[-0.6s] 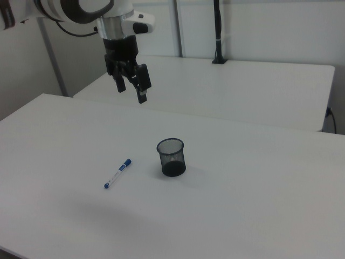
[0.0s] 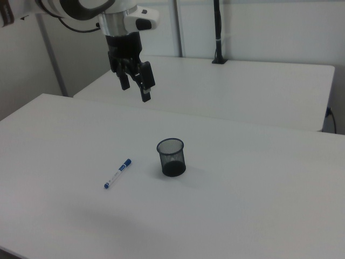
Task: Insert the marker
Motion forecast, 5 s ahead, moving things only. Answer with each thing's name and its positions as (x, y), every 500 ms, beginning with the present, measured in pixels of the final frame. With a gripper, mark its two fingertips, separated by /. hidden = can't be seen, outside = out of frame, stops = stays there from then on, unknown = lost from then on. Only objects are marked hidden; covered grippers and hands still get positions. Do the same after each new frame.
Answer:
gripper: (147, 100)/(128, 89) (146, 101)/(127, 90) (145, 101)/(126, 90) (139, 102)/(119, 92) (136, 105)/(116, 95) (132, 111)/(109, 102) (140, 125)/(118, 117) (137, 137)/(116, 131) (129, 155)/(112, 151) (129, 167)/(115, 163) (130, 169)/(124, 167)

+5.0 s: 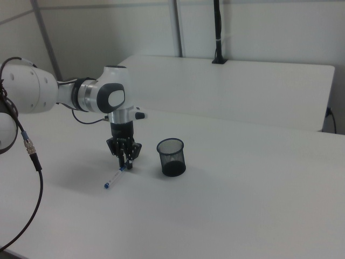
blue and white marker: (118, 174) (121, 163) (124, 152) (138, 142) (157, 135) (176, 130) (181, 131) (180, 133) (178, 135) (176, 144) (173, 153)
gripper: (131, 168)/(122, 166) (128, 168)/(125, 167) (130, 154)/(126, 153) (148, 130)/(145, 129) (169, 127)/(165, 126) (187, 121)/(183, 119) (196, 121)/(193, 119) (188, 119)/(185, 118) (186, 124)/(182, 123) (187, 133)/(181, 131) (182, 134)/(166, 128)

